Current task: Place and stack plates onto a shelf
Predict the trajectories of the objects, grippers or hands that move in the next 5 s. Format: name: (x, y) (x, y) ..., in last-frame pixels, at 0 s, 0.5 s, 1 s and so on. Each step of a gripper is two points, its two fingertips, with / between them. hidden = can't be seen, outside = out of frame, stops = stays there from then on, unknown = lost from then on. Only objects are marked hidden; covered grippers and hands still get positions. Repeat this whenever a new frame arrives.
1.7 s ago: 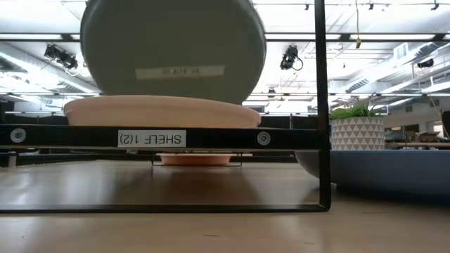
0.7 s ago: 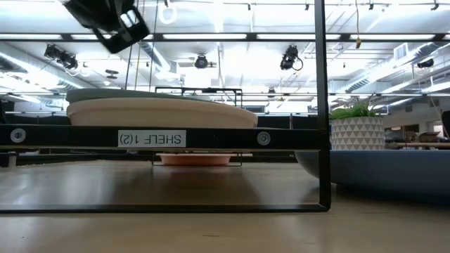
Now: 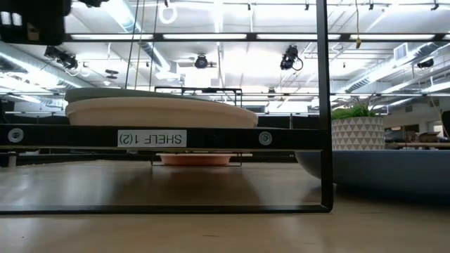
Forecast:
magenta plate: hidden hidden hidden hidden hidden hidden hidden (7, 31) (83, 7) (164, 45) (202, 79)
robot's left gripper: (52, 35)/(52, 34) outside outside outside outside outside outside outside (78, 31)/(78, 31) (119, 65)/(120, 64) (153, 97)/(154, 96)

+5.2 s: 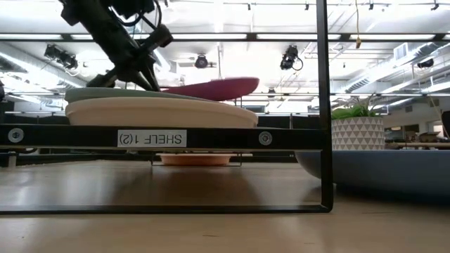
blue plate: (390, 174) (390, 174) (390, 174) (390, 174) (390, 174) (390, 174) (390, 174) (398, 173) (386, 119) (293, 69) (222, 75)
robot's left gripper: (160, 97)/(160, 96) (153, 102)/(155, 101) (151, 104)/(158, 99) (168, 79)/(173, 73) outside outside outside outside outside outside outside
robot's right gripper: outside outside outside outside (319, 62)/(319, 71) (358, 122)/(357, 129) (382, 150)/(376, 160) (394, 166)/(393, 167) (373, 141)/(373, 142) (304, 90)/(305, 91) (248, 88)/(249, 88)

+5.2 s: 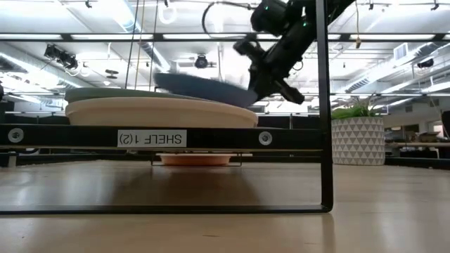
beige plate: hidden hidden hidden hidden hidden hidden hidden hidden hidden (188, 37) (159, 73)
robot's right gripper: (243, 104)/(244, 105) (241, 101)/(246, 106) (288, 37)/(288, 47) outside outside outside outside (444, 117)/(444, 117) (313, 77)/(313, 77) (223, 69)/(223, 69) (200, 110)/(202, 112)

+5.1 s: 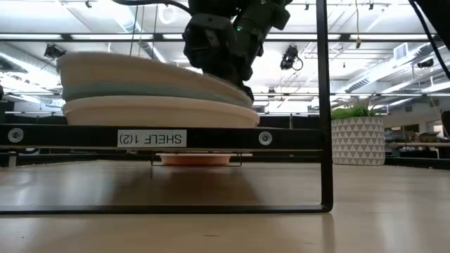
beige plate: (153, 80) (160, 87) stops
robot's left gripper: outside outside outside (184, 40)/(186, 33) (171, 105)/(175, 101) (166, 141)/(171, 138) (161, 149)/(166, 147) (159, 161)/(164, 159) (164, 156)/(165, 156) (170, 101)/(171, 100) (184, 6)/(184, 5)
robot's right gripper: (200, 112)/(202, 116) (204, 80)/(207, 85) (249, 45)/(249, 51) (266, 22)/(266, 26) (264, 19)/(264, 24) (267, 31)/(266, 33) (251, 33)/(252, 36) (246, 30)/(247, 33) (246, 30)/(247, 32) (246, 31)/(248, 33) (286, 56)/(287, 55)

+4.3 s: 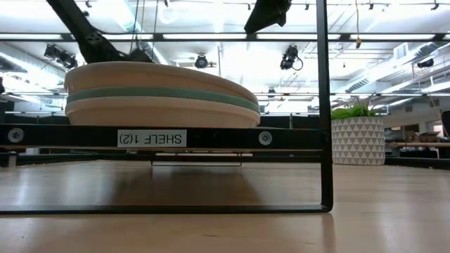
orange plate: hidden hidden hidden (175, 8) (165, 51) (167, 73) (169, 72) (168, 78) (167, 84) stops
robot's left gripper: (169, 126)/(170, 125) (185, 29)/(185, 28) (182, 3)/(182, 2) (164, 37)/(164, 35) (133, 98)/(134, 97) (132, 113)/(134, 112) (130, 112)/(141, 104) (165, 54)/(174, 39) (191, 4)/outside outside outside
robot's right gripper: (246, 30)/(247, 33) (266, 50)/(266, 51) (302, 43)/(304, 43) (323, 23)/(325, 25) (337, 19)/(339, 21) (341, 25)/(343, 27) (337, 21)/(338, 24) (327, 6)/(328, 10) (332, 24)/(333, 28) (341, 29)/(341, 35) (354, 49)/(353, 55)

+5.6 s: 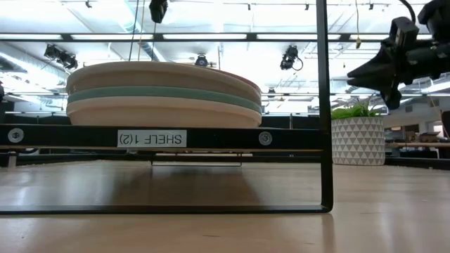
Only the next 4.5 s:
robot's left gripper: outside outside outside outside (193, 34)/(193, 21) (157, 53)/(154, 39) (135, 71)/(135, 59) (122, 89)/(125, 79) (125, 101)/(128, 91) (127, 96)/(129, 92)
robot's right gripper: (347, 76)/(347, 82) (341, 75)/(340, 81) (347, 64)/(347, 66) (352, 61)/(352, 63) stops

